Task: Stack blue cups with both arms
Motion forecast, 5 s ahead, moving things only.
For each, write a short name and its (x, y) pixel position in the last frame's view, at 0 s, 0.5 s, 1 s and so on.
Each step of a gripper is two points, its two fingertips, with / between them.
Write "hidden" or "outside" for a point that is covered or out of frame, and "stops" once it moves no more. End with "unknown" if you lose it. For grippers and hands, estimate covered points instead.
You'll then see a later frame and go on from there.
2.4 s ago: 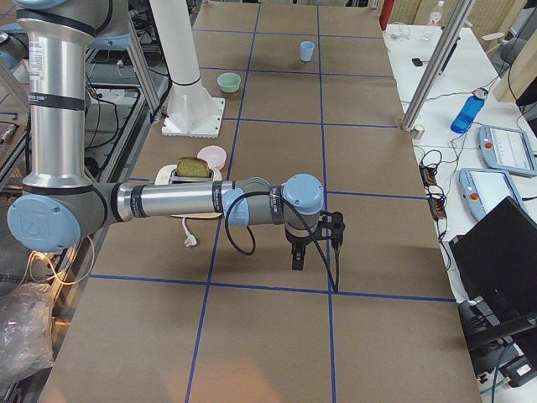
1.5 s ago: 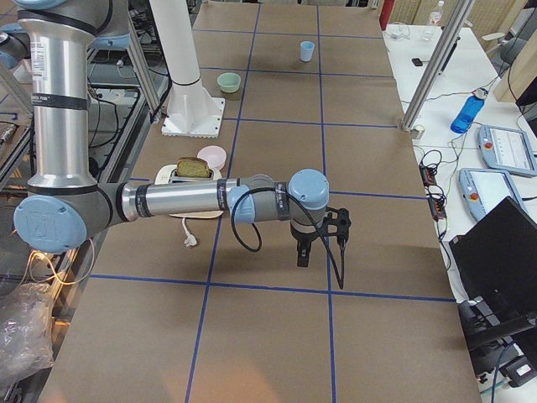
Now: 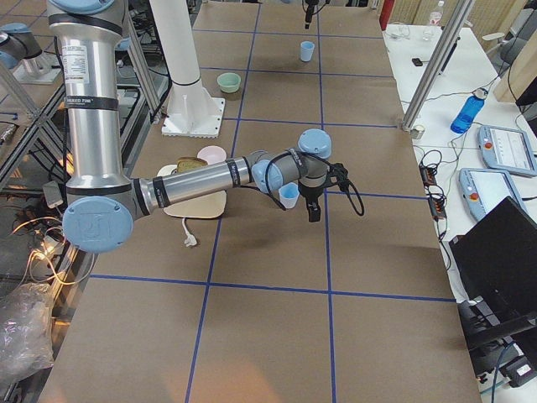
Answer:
light blue cup: (307, 51) (307, 51) (307, 51) (307, 51) (308, 51) (309, 52) (310, 52) (311, 56) (310, 66) (308, 76) (306, 83)
robot's left gripper: (307, 24)/(305, 29) (309, 30)/(307, 36) (310, 34)/(308, 39) (308, 39)/(306, 44) (306, 44)/(305, 47) (305, 46)/(305, 47) (305, 46)/(305, 46) (313, 47)/(313, 47) (314, 57)/(314, 57) (309, 70)/(309, 70) (303, 78)/(303, 78)
robot's right gripper: (306, 197)/(312, 220) (300, 193)/(307, 215) (298, 189)/(305, 210) (298, 186)/(305, 207) (298, 186)/(305, 207) (298, 186)/(305, 207) (298, 186)/(305, 207) (295, 186)/(302, 206) stops

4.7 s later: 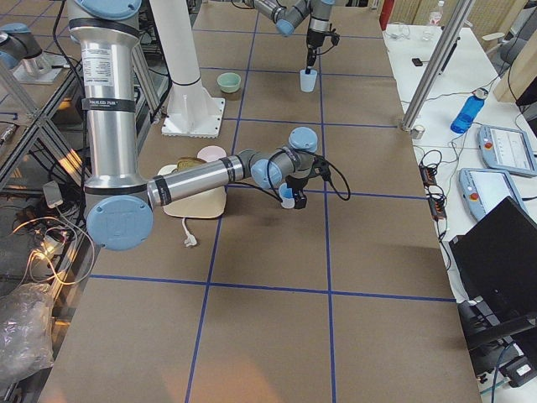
light blue cup: (308, 81) (305, 86) (301, 91) (298, 95) (298, 96) (298, 96) (298, 99) (297, 105) (296, 108) (295, 111) (294, 113)
light blue cup: (289, 196) (289, 196) (289, 196) (289, 196) (289, 194) (289, 192) (291, 186) (297, 173) (302, 160) (305, 146) (309, 132)
robot's left gripper: (306, 74)/(306, 74) (300, 83)/(300, 83) (297, 88)/(297, 88) (296, 89)/(296, 89) (296, 89)/(296, 89) (296, 89)/(296, 89) (296, 92)/(296, 92) (296, 99)/(296, 99) (293, 103)/(293, 103) stops
robot's right gripper: (290, 188)/(297, 207) (294, 187)/(302, 205) (295, 187)/(302, 204) (292, 190)/(299, 207) (290, 195)/(295, 207) (292, 199)/(292, 199) (293, 193)/(294, 194) (300, 181)/(300, 182) (309, 159)/(309, 159) (312, 149)/(313, 149) (313, 138)/(313, 139)

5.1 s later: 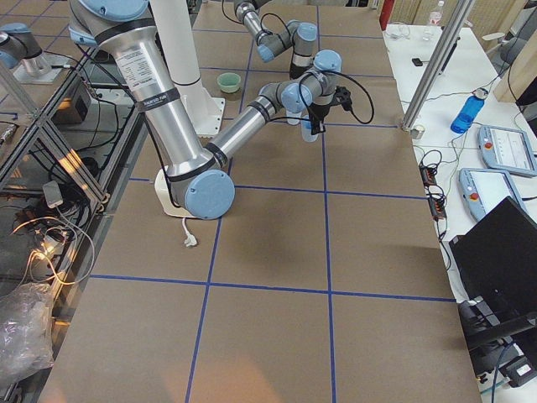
light blue cup: (310, 128) (309, 115) (307, 103) (299, 99) (295, 98) (293, 99) (294, 103) (294, 108) stops
robot's left gripper: (292, 104)/(292, 106) (294, 99)/(294, 105) (304, 83)/(304, 88) (314, 65)/(313, 69) (317, 56)/(315, 61) (317, 55)/(314, 60) (317, 55)/(314, 60) (317, 55)/(314, 60) (318, 54)/(316, 58) (325, 42)/(322, 47) (328, 28)/(324, 34)
robot's right gripper: (313, 134)/(313, 135) (312, 121)/(313, 122) (310, 108)/(310, 108) (302, 103)/(302, 103) (295, 100)/(295, 101) (295, 101)/(295, 102) (296, 103)/(296, 103) (295, 103)/(296, 106) (296, 97)/(300, 110) (318, 104)/(321, 120) (339, 118)/(341, 136)

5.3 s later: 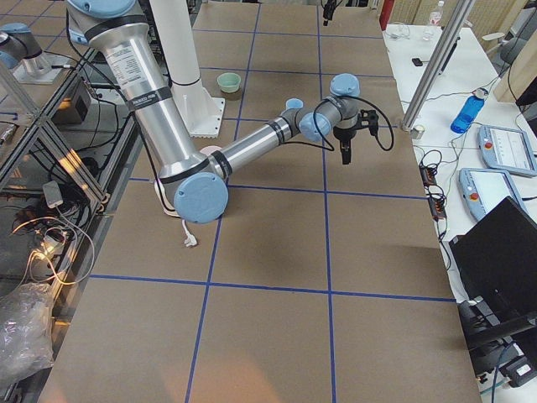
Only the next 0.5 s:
robot's left gripper: (328, 21)/(323, 26) (328, 5)/(323, 10)
robot's right gripper: (343, 145)/(346, 164) (342, 198)/(342, 222)

